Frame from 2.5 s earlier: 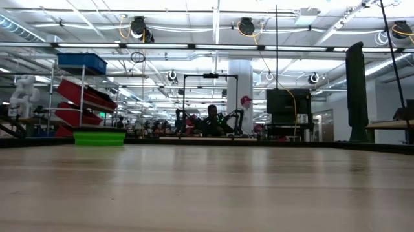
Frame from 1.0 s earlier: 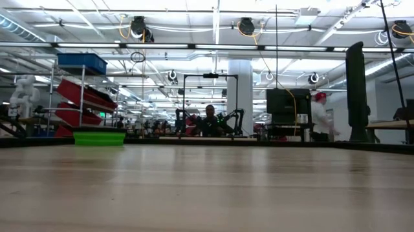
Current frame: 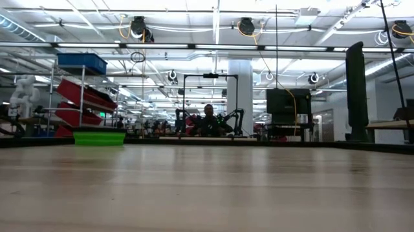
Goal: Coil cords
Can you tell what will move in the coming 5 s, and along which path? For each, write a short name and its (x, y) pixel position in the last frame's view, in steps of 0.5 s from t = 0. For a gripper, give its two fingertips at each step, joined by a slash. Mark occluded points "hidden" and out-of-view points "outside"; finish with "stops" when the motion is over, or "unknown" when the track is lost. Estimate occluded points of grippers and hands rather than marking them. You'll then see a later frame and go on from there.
black spool with red cord: hidden (270, 1) (270, 3) (269, 2) (271, 3) (275, 6) (270, 13) (271, 13) (270, 11) stops
left gripper: outside outside outside outside outside outside (245, 1)/(242, 1) (247, 6)/(245, 4) (250, 10)/(247, 8) (253, 8)/(250, 6) (257, 9)/(254, 7)

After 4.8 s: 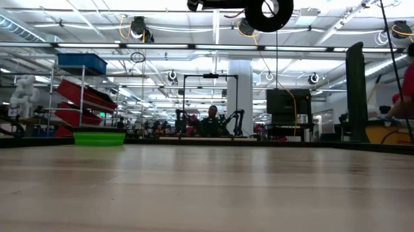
black spool with red cord: (268, 9) (276, 7) (278, 7) (276, 8) (264, 27) (240, 63) (219, 90) (209, 111) (208, 128) (208, 134) (208, 140)
left gripper: (254, 6)/(251, 4) (262, 14)/(259, 12) (264, 16)/(261, 14) (262, 15)/(259, 13) (251, 30)/(248, 27) (229, 60)/(227, 56) (210, 83)/(208, 80) (202, 103)/(200, 101) (202, 118)/(199, 116) (201, 120)/(196, 118) (199, 121)/(193, 120)

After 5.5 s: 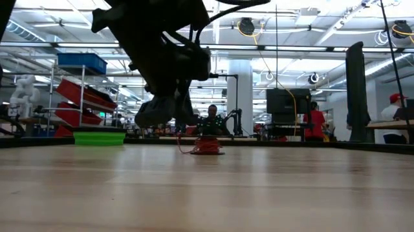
left gripper: (198, 123)/(190, 122) (195, 37)/(191, 36) (176, 13)/(172, 13) (153, 6)/(149, 6) (134, 4)/(130, 4) (130, 24)/(127, 23) (126, 44)/(124, 43) (122, 60)/(120, 58) (115, 59)/(113, 57) (108, 57)/(106, 55) (105, 53)/(103, 51)
right gripper: outside outside outside outside outside outside outside (329, 57)/(331, 54) (325, 61)/(327, 58) (323, 63)/(325, 61) (323, 64)/(325, 61)

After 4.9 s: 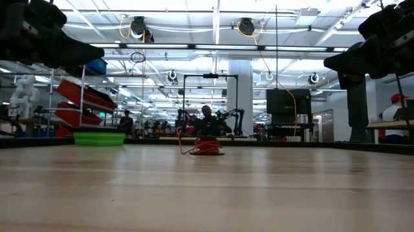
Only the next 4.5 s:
right gripper: (323, 63)/(325, 61) (323, 64)/(325, 61) (323, 63)/(325, 60) (326, 50)/(328, 46) (332, 51)/(334, 48) (330, 54)/(332, 51) (328, 56)/(330, 53) stops

